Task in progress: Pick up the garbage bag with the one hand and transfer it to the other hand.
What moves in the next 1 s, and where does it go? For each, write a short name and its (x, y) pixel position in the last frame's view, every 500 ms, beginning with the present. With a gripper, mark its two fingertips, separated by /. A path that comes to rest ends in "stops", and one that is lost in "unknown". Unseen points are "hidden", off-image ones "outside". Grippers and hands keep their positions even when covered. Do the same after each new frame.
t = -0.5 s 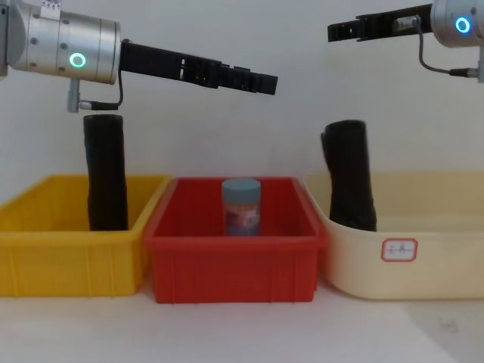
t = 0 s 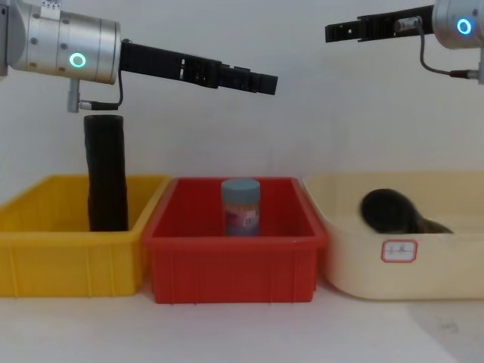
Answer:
black garbage bag roll: (403, 226) (380, 233) (397, 244)
left gripper: (275, 86)/(266, 82) (275, 86)/(266, 82) (277, 107)/(249, 95)
right gripper: (327, 33)/(334, 35) (327, 33)/(334, 35) (334, 52)/(340, 53)

